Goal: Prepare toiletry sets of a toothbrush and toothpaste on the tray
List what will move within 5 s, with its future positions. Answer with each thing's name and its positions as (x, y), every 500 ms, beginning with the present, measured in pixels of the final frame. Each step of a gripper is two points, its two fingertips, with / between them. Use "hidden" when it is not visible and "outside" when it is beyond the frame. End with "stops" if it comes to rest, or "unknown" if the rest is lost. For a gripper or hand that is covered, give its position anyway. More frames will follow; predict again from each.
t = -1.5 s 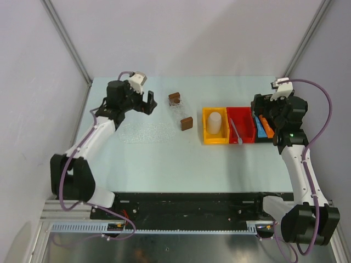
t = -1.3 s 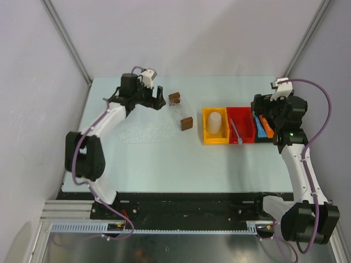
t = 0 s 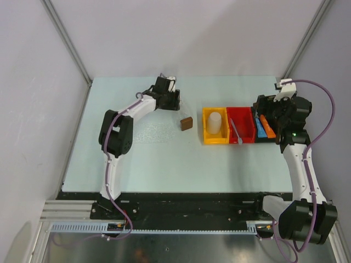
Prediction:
clear toothbrush holder with brown ends: (180, 111) (181, 112) (182, 112) (182, 112) (182, 113) (181, 113) (176, 115) (164, 117) (152, 121) (142, 130) (139, 131)
robot's left gripper: (170, 108)/(179, 109) (174, 109)/(179, 109) (175, 109)/(180, 109) (178, 108)/(181, 108) (180, 109)/(182, 108) (183, 108)/(183, 108) (182, 110)/(182, 110) (166, 112)/(166, 112) (149, 117)/(149, 117) (140, 125)/(140, 125) (138, 125)/(138, 125)

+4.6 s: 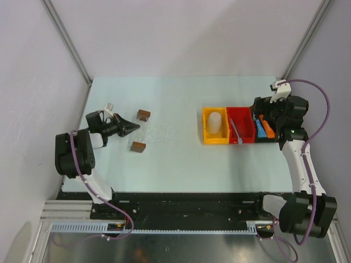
robot's left gripper: (139, 125)/(139, 125) (138, 126)/(138, 125) (134, 129)/(137, 124) (127, 134)/(134, 130) (121, 140)/(132, 138) (121, 125)/(137, 126) (126, 125)/(142, 128) (128, 128)/(144, 130) (129, 130)/(145, 132) (128, 128)/(142, 133) (132, 125)/(143, 135)

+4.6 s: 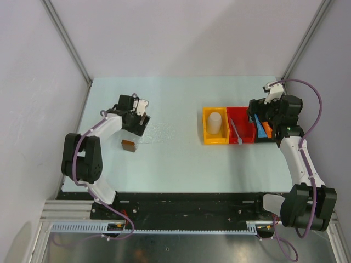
clear toothbrush holder with brown ends: (135, 132) (137, 133) (139, 135) (141, 132) (140, 131) (139, 131) (139, 131) (139, 131) (139, 131) (142, 132) (148, 132)
robot's left gripper: (129, 127)/(142, 133) (133, 126)/(143, 136) (137, 127)/(142, 141) (140, 121)/(141, 136) (140, 122)/(139, 137) (140, 122)/(138, 136) (140, 122)/(136, 136) (141, 122)/(137, 137) (141, 122)/(137, 137) (143, 123)/(139, 137) (151, 124)/(147, 138)

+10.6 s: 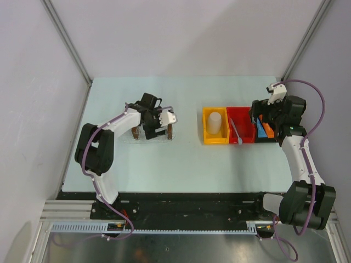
robot's left gripper: (152, 122)/(155, 137) (151, 122)/(155, 137) (152, 118)/(156, 134) (151, 115)/(154, 133) (150, 114)/(156, 132) (149, 105)/(160, 118) (155, 103)/(167, 114) (158, 104)/(169, 115) stops
robot's right gripper: (249, 111)/(267, 107) (249, 111)/(267, 107) (249, 111)/(267, 107) (249, 111)/(267, 107) (240, 111)/(258, 105) (230, 112)/(247, 104) (231, 112)/(249, 104) (229, 115)/(245, 107) (228, 115)/(244, 107) (228, 116)/(244, 108) (225, 117)/(241, 108)

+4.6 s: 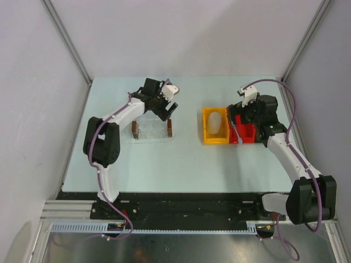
white plastic cup: (214, 123) (214, 123) (214, 123) (214, 123) (214, 123) (215, 119) (218, 110) (220, 101) (225, 92) (224, 85) (222, 85)
robot's left gripper: (159, 106)/(170, 117) (159, 105)/(170, 116) (159, 93)/(172, 104) (158, 93)/(171, 104) (158, 94)/(171, 106) (159, 95)/(171, 106) (158, 94)/(171, 106) (162, 91)/(174, 103) (180, 88)/(190, 102) (192, 86)/(199, 99) (198, 87)/(205, 97)
robot's right gripper: (228, 116)/(244, 108) (224, 117)/(240, 109) (213, 126)/(228, 117) (208, 126)/(222, 116) (208, 125)/(221, 115) (209, 124)/(221, 116) (210, 121)/(219, 114) (220, 100)/(230, 94) (229, 88)/(235, 86) (231, 81)/(231, 79) (231, 78)/(230, 77)

